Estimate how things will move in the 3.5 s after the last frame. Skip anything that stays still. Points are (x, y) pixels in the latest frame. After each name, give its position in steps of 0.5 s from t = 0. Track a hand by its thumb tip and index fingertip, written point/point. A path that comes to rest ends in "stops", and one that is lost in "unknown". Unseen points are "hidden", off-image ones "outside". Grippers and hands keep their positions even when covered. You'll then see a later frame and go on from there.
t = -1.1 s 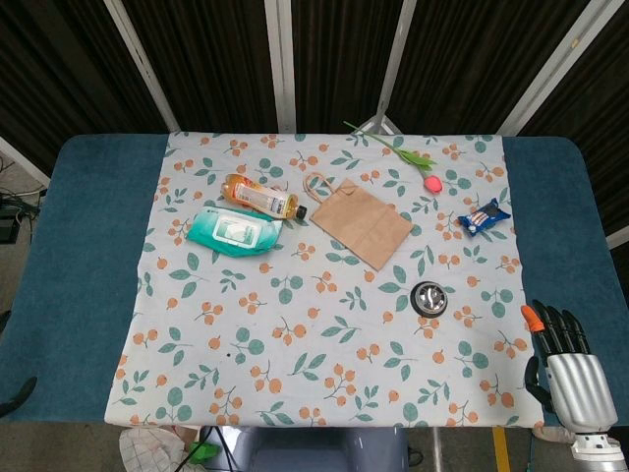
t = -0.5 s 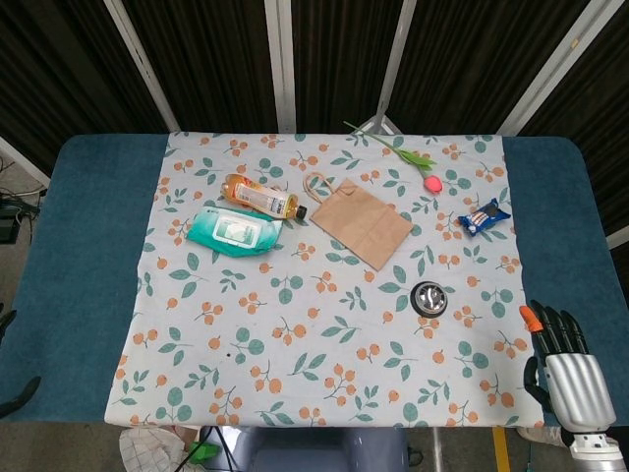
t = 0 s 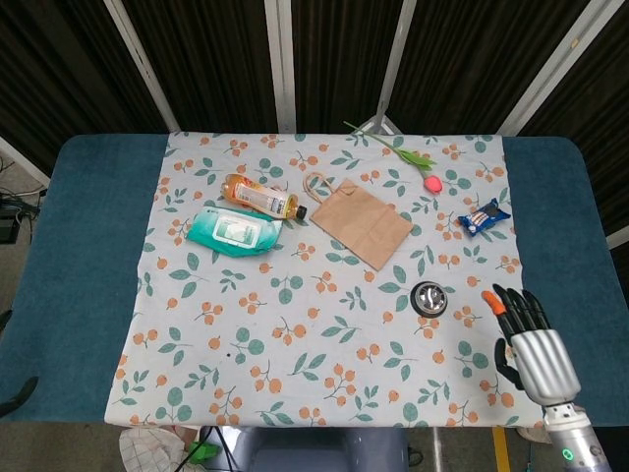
left hand: (36, 378)/(11, 311) (42, 378)/(20, 311) (44, 374)/(22, 308) (44, 372)/(23, 306) (43, 371)/(21, 305) (41, 372)/(19, 306) (37, 376)/(14, 309) (34, 380)/(9, 313)
right hand: (501, 340)/(486, 293) (445, 300)/(432, 258) (431, 297)/(419, 258) (415, 297)/(401, 262) (404, 296)/(391, 262) (422, 292)/(408, 253) (477, 311)/(465, 265) (518, 349)/(508, 301)

